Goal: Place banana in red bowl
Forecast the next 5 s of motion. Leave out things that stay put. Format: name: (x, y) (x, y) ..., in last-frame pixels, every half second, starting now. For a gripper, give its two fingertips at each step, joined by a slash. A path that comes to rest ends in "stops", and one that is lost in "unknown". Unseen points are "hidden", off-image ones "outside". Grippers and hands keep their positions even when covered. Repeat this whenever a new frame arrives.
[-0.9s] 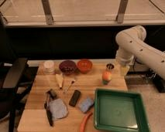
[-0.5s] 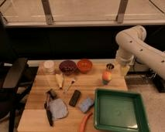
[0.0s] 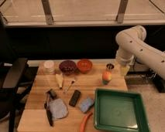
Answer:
robot's right gripper: (122, 77)/(115, 65) (122, 77)/(115, 65) (118, 73)/(107, 63) (103, 72)/(89, 66) (90, 74)/(77, 70) (90, 74)/(77, 70) (83, 74)/(70, 71) (76, 75)/(64, 73) (72, 78)/(60, 77) (68, 80)/(56, 80) (66, 83)/(54, 83)

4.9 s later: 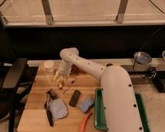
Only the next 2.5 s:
pale yellow banana: (60, 80) (60, 81) (61, 79) (68, 72) (76, 64) (82, 58)
robot's right gripper: (66, 83)/(54, 82) (64, 85)/(54, 85) (61, 83)/(59, 83) (64, 75)/(63, 75) (76, 64)/(75, 63) (83, 66)/(77, 63)

